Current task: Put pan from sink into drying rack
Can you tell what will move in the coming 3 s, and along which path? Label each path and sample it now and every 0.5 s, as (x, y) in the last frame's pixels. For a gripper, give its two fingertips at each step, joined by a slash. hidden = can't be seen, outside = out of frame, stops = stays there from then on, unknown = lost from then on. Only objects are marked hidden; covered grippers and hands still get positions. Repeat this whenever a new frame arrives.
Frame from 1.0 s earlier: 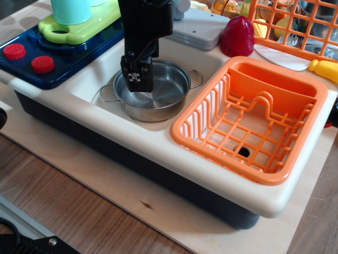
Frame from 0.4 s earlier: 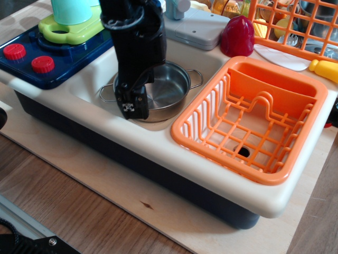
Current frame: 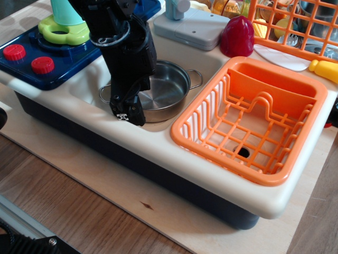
small steel pan with two handles: (152, 91) (152, 91) (157, 84) (168, 69) (187, 76) (215, 110) (227, 115)
black robot gripper: (135, 114)/(147, 89) (136, 117)/(145, 99) (148, 106)/(151, 100) (171, 90)/(173, 85) (195, 99)/(197, 93) (215, 136)/(220, 124) (213, 141)/(227, 114)

